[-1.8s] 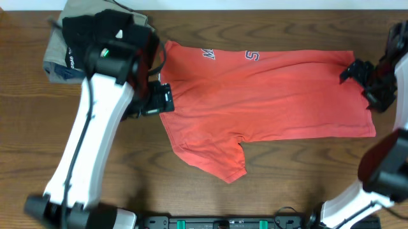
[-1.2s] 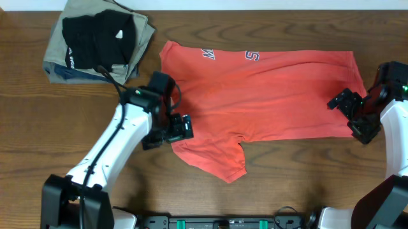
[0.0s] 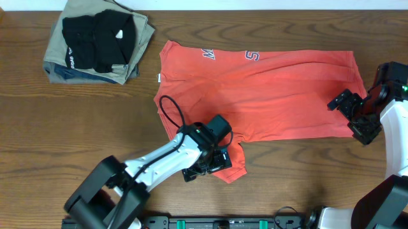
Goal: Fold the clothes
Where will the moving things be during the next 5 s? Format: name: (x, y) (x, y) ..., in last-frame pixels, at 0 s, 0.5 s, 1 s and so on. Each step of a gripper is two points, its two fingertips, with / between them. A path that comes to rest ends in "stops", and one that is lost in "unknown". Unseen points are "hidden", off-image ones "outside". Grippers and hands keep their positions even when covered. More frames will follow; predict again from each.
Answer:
red t-shirt: (254, 100) (254, 100) (254, 100) (254, 100) (254, 100) (254, 100) (253, 101) (252, 99) (250, 87) (249, 81) (250, 80)
left gripper: (226, 152)/(210, 169) (221, 156)/(215, 164) (219, 158)/(215, 162) (219, 158)/(215, 162) (219, 158)/(215, 162) (219, 158)/(215, 162) (213, 159)/(210, 162) (204, 147)/(202, 150) (193, 115)/(194, 117) (191, 93)/(193, 96) (192, 85)/(194, 88)
right gripper: (329, 107)/(354, 135) (333, 108)/(358, 137) (351, 111)/(368, 136) (352, 121)/(365, 139) (356, 122)/(364, 135) (360, 124)/(364, 131) (362, 124)/(365, 129) (366, 109)/(368, 114) (359, 82)/(361, 86) (353, 66)/(355, 69) (347, 63)/(349, 66)

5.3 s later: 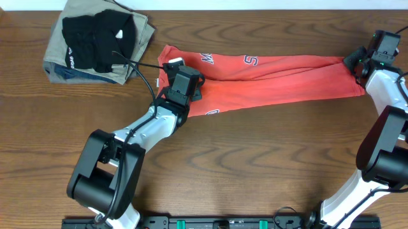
red t-shirt: (250, 80) (250, 80) (250, 80) (250, 80) (250, 80) (250, 82) (251, 84) (261, 88) (261, 90) (255, 89) (248, 88)
left gripper: (193, 81)/(195, 83) (180, 74)/(193, 87) (180, 74)/(194, 91) (184, 94)/(194, 111) (188, 100)/(195, 117) (189, 105)/(195, 122) (190, 111)/(194, 128) (192, 116)/(196, 133) stops
right gripper: (344, 61)/(346, 64) (339, 59)/(356, 81) (357, 69)/(378, 90) (351, 77)/(372, 92) (344, 81)/(362, 92) (345, 85)/(358, 92) (348, 88)/(354, 93) (365, 87)/(367, 90) (348, 80)/(350, 84) (317, 76)/(318, 80) (285, 77)/(287, 82)

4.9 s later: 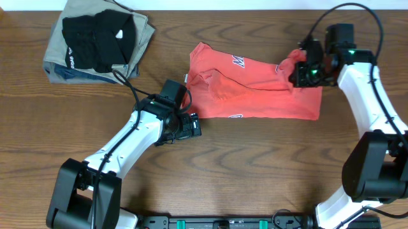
left gripper: (194, 116)/(197, 132) (194, 116)/(197, 132) (195, 115)/(198, 132) (195, 115)/(198, 132) (195, 115)/(198, 132) (180, 97)/(183, 112) (184, 80)/(184, 93) (200, 78)/(199, 89) (214, 78)/(214, 87) (203, 71)/(205, 80) (206, 71)/(209, 80)
right gripper: (291, 76)/(291, 80) (265, 81)/(271, 90) (266, 77)/(273, 87) (259, 77)/(264, 87) (251, 77)/(254, 86) (287, 73)/(303, 82) (312, 70)/(336, 80) stops

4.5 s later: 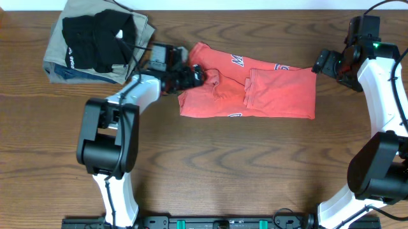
left gripper: (203, 71)/(205, 80) (206, 71)/(209, 80) (210, 71)/(214, 80) (213, 72)/(216, 81) (216, 73)/(219, 81) (213, 72)/(215, 83) (203, 72)/(204, 86) (179, 73)/(181, 89) (208, 74)/(209, 91) (219, 76)/(219, 92) (214, 73)/(214, 90)

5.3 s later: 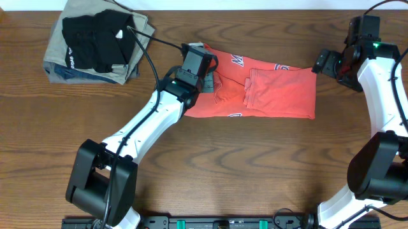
red t-shirt: (244, 87) (244, 87) (244, 87) (244, 87) (244, 87) (244, 87) (244, 87) (244, 87) (244, 87) (242, 88) (227, 92)
left gripper: (210, 73)/(209, 90) (223, 80)/(220, 96) (223, 82)/(220, 98) (204, 77)/(203, 93) (193, 69)/(192, 85) (190, 67)/(190, 82) (197, 75)/(197, 85) (202, 79)/(202, 86) (204, 81)/(204, 86) (197, 84)/(197, 87) (179, 88)/(179, 91)

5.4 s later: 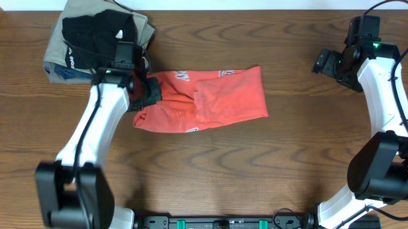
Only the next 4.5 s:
red t-shirt: (201, 101) (194, 107) (190, 111) (182, 118) (180, 119) (180, 119) (180, 119) (181, 118) (182, 117) (177, 112)
left gripper: (158, 90)/(158, 94) (159, 94)/(159, 98) (155, 109)/(155, 113) (145, 115)/(146, 121) (142, 112)/(145, 125) (139, 112)/(144, 125) (137, 116)/(141, 126) (133, 126)/(134, 129) (135, 124)/(136, 127) (149, 101)/(150, 104)

